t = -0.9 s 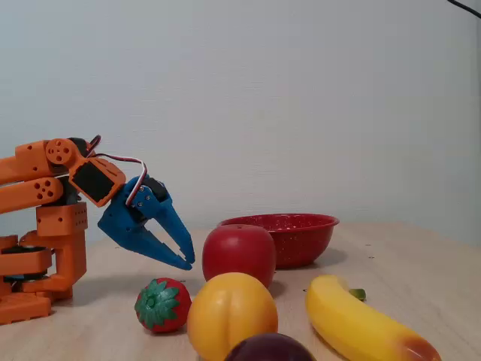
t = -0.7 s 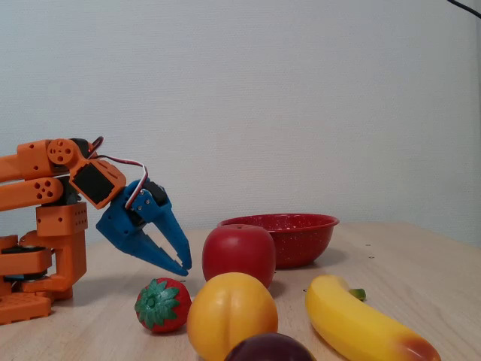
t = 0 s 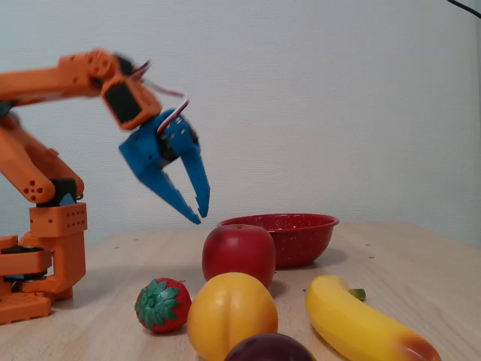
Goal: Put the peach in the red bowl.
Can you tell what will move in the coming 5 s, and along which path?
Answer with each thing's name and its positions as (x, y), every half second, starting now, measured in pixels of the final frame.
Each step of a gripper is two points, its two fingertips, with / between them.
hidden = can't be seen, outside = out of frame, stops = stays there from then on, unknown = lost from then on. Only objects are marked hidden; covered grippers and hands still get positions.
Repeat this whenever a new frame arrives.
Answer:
yellow-orange peach: (232, 318) (232, 318) (232, 318) (228, 319) (208, 322) (219, 322) (222, 323) (228, 309) (243, 266) (259, 215) (271, 181)
blue robot gripper: (199, 223)/(204, 216) (199, 233)/(241, 223) (181, 248)/(258, 236) (154, 282)/(252, 268) (159, 324)/(259, 308) (169, 335)/(270, 309) (172, 338)/(273, 310) (177, 320)/(279, 300) (201, 276)/(284, 255) (231, 227)/(288, 203) (252, 193)/(290, 168)

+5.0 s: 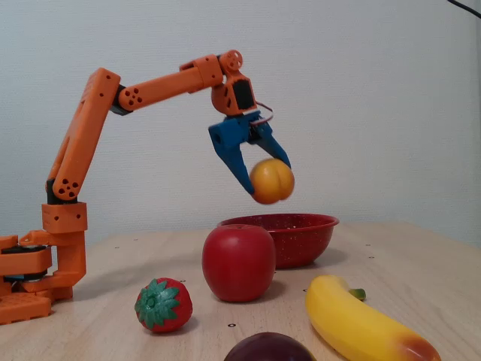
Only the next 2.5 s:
yellow-orange peach: (271, 181) (289, 231) (285, 236) stops
blue robot gripper: (252, 193)/(290, 168) (257, 185)/(291, 165) (257, 153)/(267, 146) (214, 189)/(222, 182) (181, 225)/(186, 218) (183, 260)/(187, 253)

